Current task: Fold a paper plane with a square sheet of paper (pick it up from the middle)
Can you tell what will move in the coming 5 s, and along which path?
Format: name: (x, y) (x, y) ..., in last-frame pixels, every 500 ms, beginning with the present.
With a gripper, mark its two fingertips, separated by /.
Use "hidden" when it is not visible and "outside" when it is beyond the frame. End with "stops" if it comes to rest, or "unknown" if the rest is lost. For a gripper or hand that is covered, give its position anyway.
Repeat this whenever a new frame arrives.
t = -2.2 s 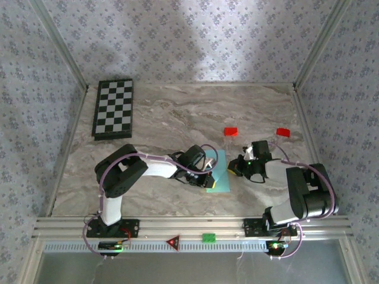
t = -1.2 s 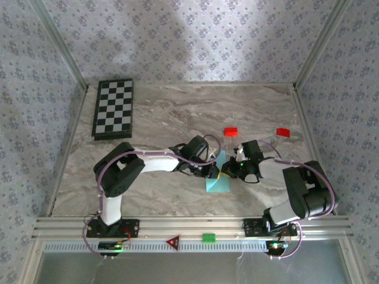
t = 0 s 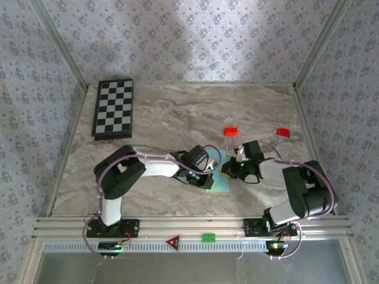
light blue paper: (216, 170) (216, 170) (216, 170) (216, 170) (216, 170) (216, 171) (216, 171) (216, 171) (216, 171) (216, 172) (222, 166)
robot's left gripper: (211, 187)/(212, 187) (207, 185)/(207, 185) (212, 170)/(212, 170) (210, 175)/(210, 175) (210, 175)/(210, 175) (210, 175)/(210, 175) (210, 175)/(211, 175) (210, 175)/(211, 175) (210, 176)/(210, 176) (210, 176)/(210, 176) (203, 168)/(207, 168)
robot's right gripper: (221, 171)/(222, 172) (218, 166)/(221, 169) (224, 175)/(229, 179) (221, 185)/(227, 189) (218, 175)/(225, 181) (222, 168)/(227, 173) (223, 169)/(225, 172) (223, 169)/(226, 173) (223, 170)/(225, 173) (223, 170)/(224, 171) (221, 163)/(222, 163)

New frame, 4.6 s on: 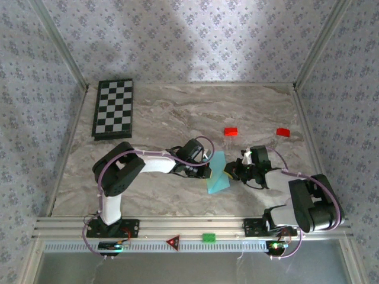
light blue paper: (216, 172) (224, 164) (225, 159) (207, 162) (204, 166) (204, 166) (204, 166) (204, 165) (204, 164) (202, 164) (200, 163)
robot's left gripper: (210, 175)/(210, 175) (199, 163)/(203, 164) (156, 157)/(165, 154) (130, 163)/(144, 158) (149, 163)/(163, 159) (172, 169)/(185, 165) (182, 169)/(191, 166) (191, 171)/(198, 169) (194, 171)/(200, 169) (196, 169)/(198, 168) (194, 168)/(195, 168)
robot's right gripper: (223, 170)/(224, 171) (219, 159)/(220, 159) (228, 152)/(230, 152) (191, 166)/(197, 164) (205, 160)/(209, 161) (212, 164)/(213, 164) (211, 167)/(212, 167) (212, 166)/(212, 167) (211, 166)/(212, 167) (211, 166)/(213, 167) (211, 159)/(215, 161)

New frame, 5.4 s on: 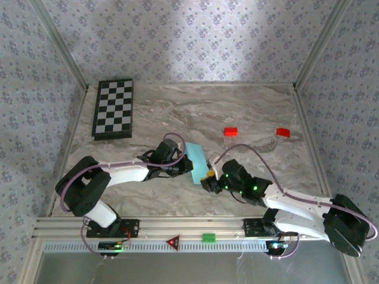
robot's left gripper: (193, 167)/(193, 167) (193, 168)/(193, 168) (192, 168)/(193, 168) (192, 168)/(193, 168) (192, 168)/(193, 168) (192, 168)/(193, 168) (179, 165)/(187, 160) (163, 160)/(178, 152) (182, 153)/(187, 151) (194, 156)/(195, 156) (194, 158)/(194, 158)
robot's right gripper: (201, 179)/(207, 174) (197, 190)/(201, 181) (195, 182)/(198, 176) (197, 181)/(199, 177) (197, 181)/(199, 177) (197, 179)/(198, 178) (197, 178)/(197, 178) (191, 178)/(191, 178) (189, 177)/(189, 177) (190, 179)/(191, 179) (194, 179)/(195, 179)

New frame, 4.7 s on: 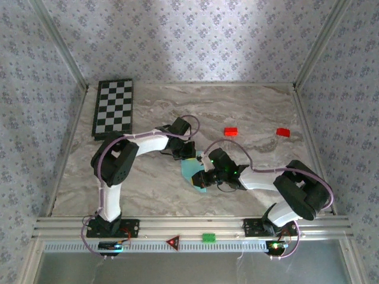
robot's left gripper: (193, 157)/(194, 157) (194, 158)/(195, 158) (196, 158)/(196, 158) (196, 158)/(196, 158) (196, 158)/(196, 158) (195, 158)/(195, 158) (190, 145)/(192, 144) (184, 168)/(184, 168) (189, 169)/(189, 169) (192, 170)/(192, 169) (189, 175)/(189, 175)
robot's right gripper: (191, 181)/(192, 181) (197, 176)/(198, 176) stops

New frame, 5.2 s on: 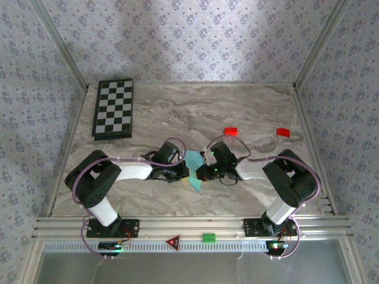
robot's right gripper: (197, 176)/(197, 175) (197, 176)/(197, 176) (196, 176)/(198, 176) (198, 169)/(202, 168) (195, 184)/(196, 184) (196, 189)/(197, 189) (192, 186)/(193, 186) (196, 196)/(197, 196) (201, 183)/(201, 184) (192, 185)/(193, 185) (198, 193)/(198, 193)

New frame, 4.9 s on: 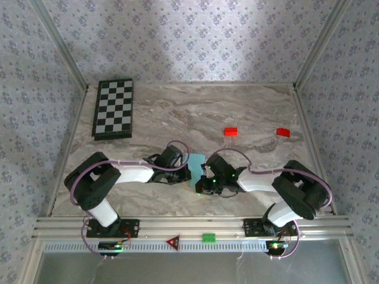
robot's left gripper: (189, 177)/(190, 177) (189, 176)/(189, 176) (189, 176)/(189, 176) (189, 176)/(189, 176) (189, 175)/(189, 175) (188, 172)/(188, 172) (186, 176)/(186, 176) (179, 169)/(179, 169) (174, 163)/(174, 163) (185, 173)/(185, 173) (178, 170)/(178, 170)
robot's right gripper: (196, 191)/(196, 191) (200, 192)/(200, 192) (196, 190)/(196, 190) (202, 184)/(203, 184) (193, 183)/(193, 183) stops

